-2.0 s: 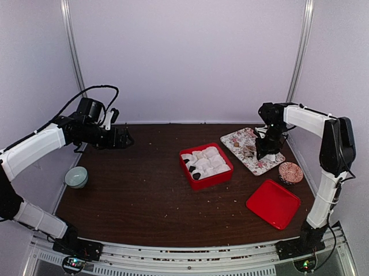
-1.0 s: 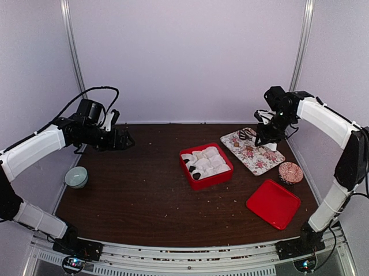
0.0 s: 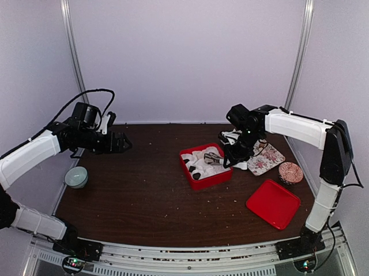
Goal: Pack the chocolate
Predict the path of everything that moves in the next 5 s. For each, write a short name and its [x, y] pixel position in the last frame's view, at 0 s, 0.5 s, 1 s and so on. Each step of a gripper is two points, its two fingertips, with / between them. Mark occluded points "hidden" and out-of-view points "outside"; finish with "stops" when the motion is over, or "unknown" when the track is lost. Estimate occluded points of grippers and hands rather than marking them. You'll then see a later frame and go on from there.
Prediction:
metal tongs with white handle: [225, 162] [221, 159] [248, 146] [273, 152] [276, 156] [274, 155] [274, 154] [268, 150] [250, 158] [239, 167] [234, 171]
white chocolate piece: [208, 158] [204, 165] stops
white chocolate piece: [264, 152] [264, 152] [264, 152] [264, 152] [264, 152] [263, 152] [263, 151] [254, 144] [231, 152] [217, 163] [213, 168]
robot's right gripper: [225, 167]/[231, 166] [221, 165]/[229, 163] [238, 151]/[246, 150] [273, 156]/[281, 157] [275, 161]/[283, 161] [271, 157]/[280, 157] [271, 156]/[277, 157] [271, 154]/[277, 154] [249, 161]/[254, 160] [238, 176]/[243, 174] [234, 176]/[239, 174]

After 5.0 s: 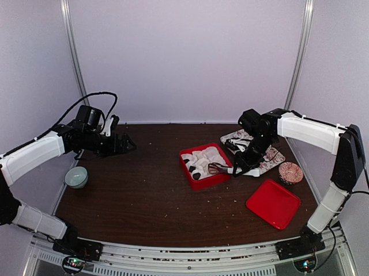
metal tongs with white handle: [234, 171] [243, 157] [253, 143] [265, 142] [273, 146] [271, 149] [270, 147] [273, 142] [248, 138] [233, 147] [230, 149]
brown chocolate piece: hidden hidden hidden hidden [262, 145] [262, 145] [262, 143] [263, 137] [232, 130] [217, 141] [214, 147]
robot's right gripper: [234, 176]/[239, 174] [232, 171]/[238, 168] [248, 147]/[255, 147] [271, 142]/[280, 143] [272, 149]/[280, 150] [269, 153]/[278, 153] [270, 149]/[276, 149] [271, 145]/[277, 145] [247, 142]/[253, 141] [231, 152]/[236, 150] [227, 159]/[233, 157]

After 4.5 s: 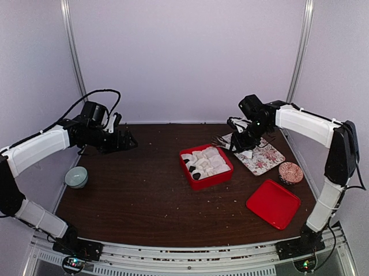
metal tongs with white handle: [232, 148] [230, 149] [227, 151] [236, 148] [248, 146] [250, 146] [248, 146] [247, 146] [252, 137] [248, 144] [239, 160]
brown chocolate piece: [216, 141] [214, 148] [212, 154] stops
round caramel chocolate: hidden hidden hidden hidden [236, 144] [236, 144] [236, 143] [237, 142] [240, 133] [230, 137] [220, 153]
robot's right gripper: [230, 152]/[236, 151] [227, 159]/[233, 157] [225, 156]/[233, 154] [241, 141]/[250, 140] [253, 147]/[261, 146] [249, 148]/[257, 147] [245, 151]/[253, 150] [247, 150]/[253, 149] [251, 141]/[256, 140] [247, 147]/[253, 146] [238, 166]/[244, 164]

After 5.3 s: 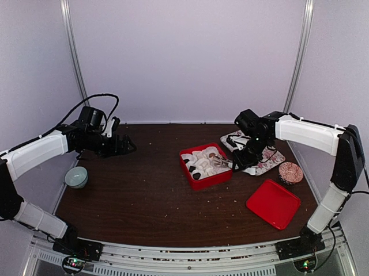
metal tongs with white handle: [234, 166] [232, 162] [245, 147] [262, 146] [264, 151] [263, 151] [262, 149] [265, 146] [260, 144] [249, 155] [244, 165]
tan chocolate piece: hidden hidden hidden [250, 148] [250, 148] [250, 147] [251, 145] [254, 142] [245, 138] [230, 150] [224, 163]
robot's right gripper: [234, 171]/[239, 169] [231, 167]/[238, 165] [237, 153]/[245, 151] [265, 150]/[273, 149] [263, 157]/[272, 155] [261, 153]/[269, 152] [261, 152]/[267, 151] [263, 151]/[269, 151] [263, 147]/[269, 146] [247, 162]/[252, 160] [244, 172]/[249, 169]

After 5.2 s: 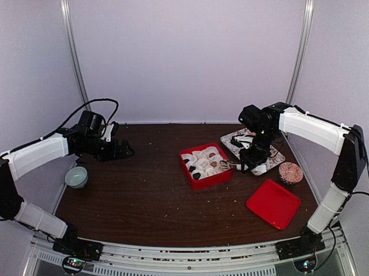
metal tongs with white handle: [243, 167] [243, 161] [255, 138] [255, 145] [254, 159] stops
red square lid: [273, 204] [273, 204] [273, 204] [273, 204] [273, 204] [273, 204] [273, 204] [273, 204] [271, 210] [269, 216] [257, 212]
robot's right gripper: [243, 172]/[248, 170] [243, 167]/[250, 164] [253, 142]/[260, 142] [252, 147]/[260, 147] [251, 158]/[262, 158] [249, 154]/[265, 155] [247, 179]/[262, 176] [246, 204]/[256, 200] [244, 213]/[250, 210] [241, 214]/[242, 213] [232, 202]/[232, 202]

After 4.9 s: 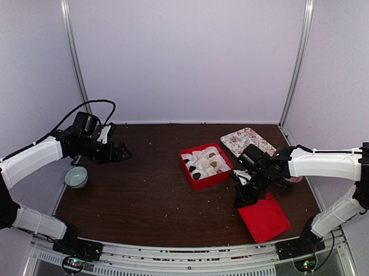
red square lid: [263, 216] [231, 195] [212, 150] [197, 148] [191, 146] [187, 149] [188, 146] [177, 132] [165, 121] [154, 129] [149, 129]
robot's left gripper: [115, 158]/[132, 156] [117, 155]/[132, 154] [134, 133]/[139, 141] [152, 121]/[148, 136] [160, 116]/[147, 135] [151, 108]/[143, 118] [151, 117]/[146, 122] [153, 113]/[151, 116] [145, 105]/[145, 105] [138, 115]/[139, 114] [132, 117]/[133, 116]
robot's right gripper: [235, 207]/[235, 207] [216, 177]/[216, 177] [210, 118]/[209, 118] [205, 98]/[205, 98] [198, 99]/[198, 100] [197, 101]/[196, 102] [213, 101]/[212, 101] [228, 103]/[226, 110] [227, 136]/[238, 141] [215, 139]/[228, 143] [208, 150]/[219, 156]

